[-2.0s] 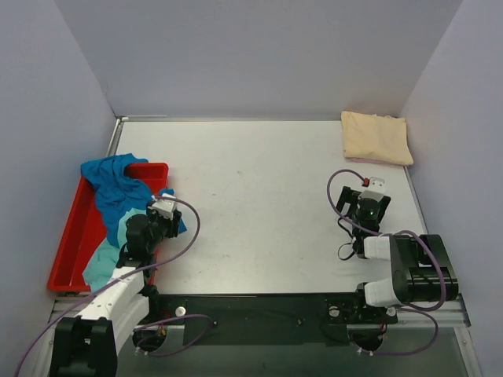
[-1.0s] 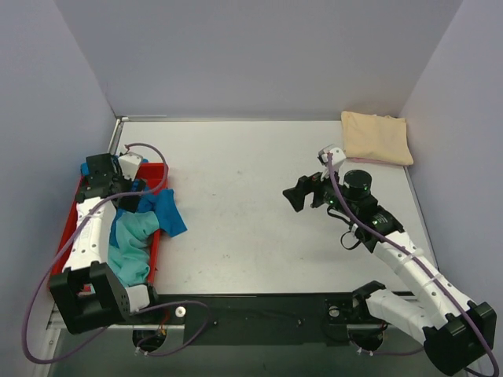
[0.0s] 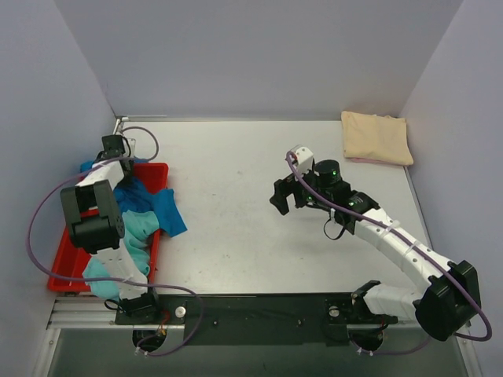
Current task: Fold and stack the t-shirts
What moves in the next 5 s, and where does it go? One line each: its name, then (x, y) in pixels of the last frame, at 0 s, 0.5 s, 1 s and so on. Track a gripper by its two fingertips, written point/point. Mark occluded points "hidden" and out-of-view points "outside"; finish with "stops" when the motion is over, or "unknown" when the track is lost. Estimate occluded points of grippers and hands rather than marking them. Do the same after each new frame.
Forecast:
blue t-shirt: (130, 196) (126, 171) (146, 145) (189, 193) (236, 219) (240, 216) (240, 216) (228, 208) (187, 171) (222, 215) (234, 222)
robot's left gripper: (121, 184)/(121, 184) (88, 124)/(88, 124) (54, 45)/(54, 45) (205, 110)/(205, 110) (265, 151)/(276, 164) (182, 162)/(201, 168) (187, 211)/(202, 221) (193, 215)/(193, 215) (191, 118)/(191, 118) (292, 221)/(298, 236) (230, 166)/(242, 183)
robot's right gripper: (270, 200)/(292, 183) (267, 201)/(288, 183) (253, 194)/(273, 171) (270, 184)/(294, 167) (292, 188)/(319, 178) (247, 194)/(264, 179) (255, 193)/(268, 184) (267, 187)/(268, 186) (277, 169)/(278, 169) (329, 172)/(340, 174) (299, 203)/(317, 203)

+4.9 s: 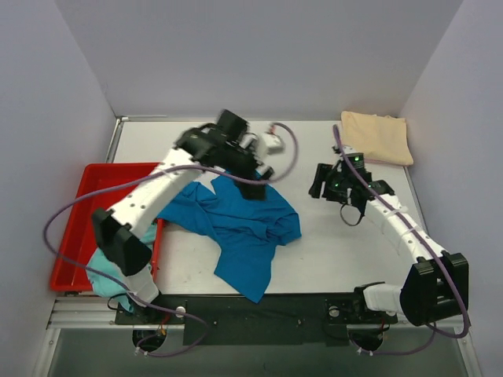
blue t-shirt: (234, 222) (230, 220) (233, 212) (251, 196) (263, 196) (265, 197) (265, 197) (264, 198) (264, 198) (258, 197) (264, 170)
robot's left gripper: (258, 182)/(267, 200) (158, 172)/(176, 180) (171, 174)/(186, 186) (209, 207)/(215, 226) (194, 226)/(199, 241) (187, 232)/(189, 237) (183, 235)/(183, 235) (184, 227)/(186, 235) (180, 236)/(181, 240) (179, 233)/(179, 233) (147, 138)/(147, 138)
robot's right gripper: (310, 192)/(327, 194) (263, 259)/(283, 251) (283, 253)/(285, 252) (335, 217)/(337, 217) (336, 215)/(337, 215) (335, 215)/(337, 215) (335, 215)/(337, 215) (335, 213)/(337, 214) (334, 214)/(336, 214) (334, 213)/(336, 214) (380, 137)/(382, 138)

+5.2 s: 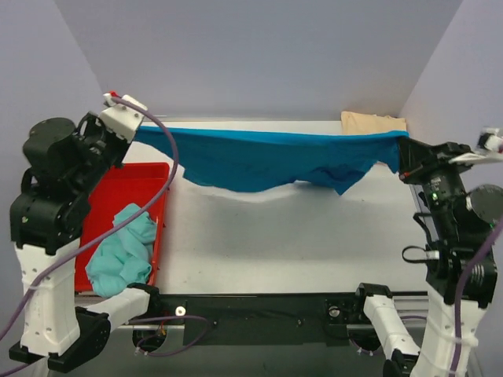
blue t-shirt: (267, 157) (281, 171) (276, 126) (271, 103) (269, 179) (271, 203) (271, 198) stops
robot's left gripper: (126, 126)/(126, 126) (141, 107)/(141, 107) (139, 44)/(139, 44) (156, 107)/(156, 107) (168, 230)/(168, 230) (174, 218)/(174, 218) (181, 203)/(181, 203) (175, 196)/(182, 205) (192, 204)/(195, 210) (186, 216)/(191, 223) (181, 224)/(185, 241)
robot's right gripper: (401, 134)/(403, 134) (392, 93)/(394, 93) (379, 34)/(380, 35) (369, 118)/(370, 119) (344, 235)/(345, 236) (343, 230)/(344, 231) (346, 214)/(347, 215) (351, 204)/(362, 210) (348, 213)/(349, 214) (355, 227)/(358, 229) (365, 235)/(368, 246)

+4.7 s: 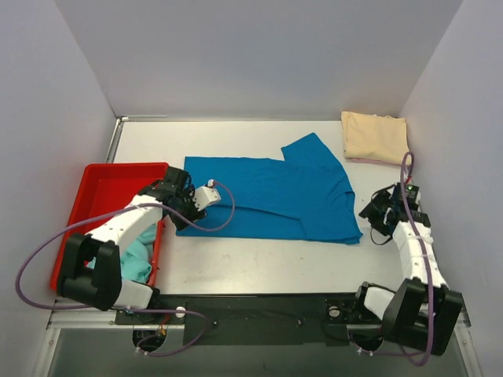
blue t-shirt: (271, 197) (271, 197) (271, 200) (273, 213) (276, 224) stops
robot's left gripper: (183, 212)/(190, 225) (184, 220)/(187, 236) (184, 227)/(184, 227) (183, 253)/(183, 253) (180, 254)/(179, 266) (186, 231)/(186, 243) (194, 241)/(195, 241) (191, 241)/(192, 242) (191, 227)/(195, 236) (187, 177)/(195, 188) (181, 180)/(189, 191)
robot's right gripper: (361, 216)/(371, 224) (359, 231)/(361, 241) (365, 236)/(366, 238) (370, 248)/(370, 250) (381, 261)/(383, 270) (367, 203)/(376, 210) (274, 252)/(275, 252) (278, 242)/(279, 241) (280, 210)/(289, 206) (308, 162)/(324, 160) (312, 169)/(327, 167)

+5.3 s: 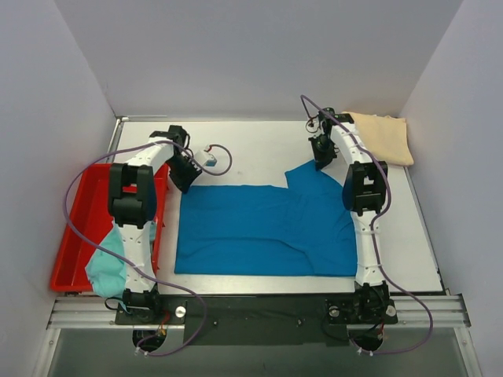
blue t-shirt: (276, 228) (275, 232) (274, 244) (274, 245) (273, 240) (272, 237) (274, 243) stops
robot's left gripper: (186, 192)/(186, 193) (183, 195)/(183, 195) (175, 224)/(175, 224) (176, 229)/(176, 229) (179, 201)/(179, 201) (179, 206)/(179, 206) (179, 223)/(179, 223) (180, 221)/(180, 231) (193, 221)/(193, 221) (188, 233)/(188, 233) (184, 231)/(184, 232)
robot's right gripper: (317, 170)/(318, 170) (326, 176)/(327, 176) (344, 221)/(345, 221) (344, 237)/(346, 237) (344, 204)/(346, 204) (347, 225)/(348, 225) (349, 230)/(351, 230) (336, 217)/(345, 216) (285, 222)/(286, 221) (288, 240)/(290, 240) (296, 234)/(297, 233)

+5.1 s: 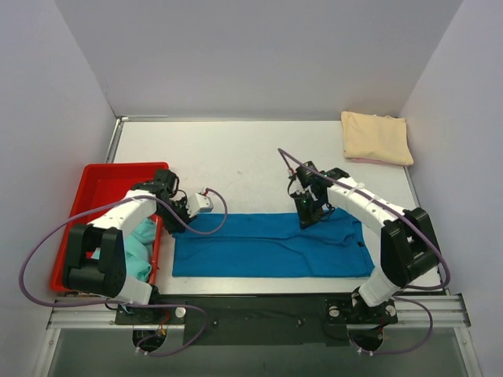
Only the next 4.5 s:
blue t-shirt: (273, 244) (273, 244) (273, 244) (271, 238) (267, 229) (266, 230) (265, 222) (259, 217) (256, 213) (256, 209)
robot's left gripper: (184, 230)/(185, 231) (184, 230)/(184, 231) (181, 207)/(186, 218) (183, 215)/(183, 215) (177, 232)/(179, 235) (174, 220)/(177, 225) (174, 229)/(176, 233) (179, 247)/(181, 253) stops
robot's right gripper: (301, 229)/(302, 228) (311, 234)/(313, 234) (342, 215)/(351, 216) (348, 211)/(350, 212) (332, 179)/(342, 181) (356, 198)/(358, 199) (346, 195)/(347, 195) (312, 159)/(315, 159) (324, 154)/(333, 157) (315, 159)/(317, 159)

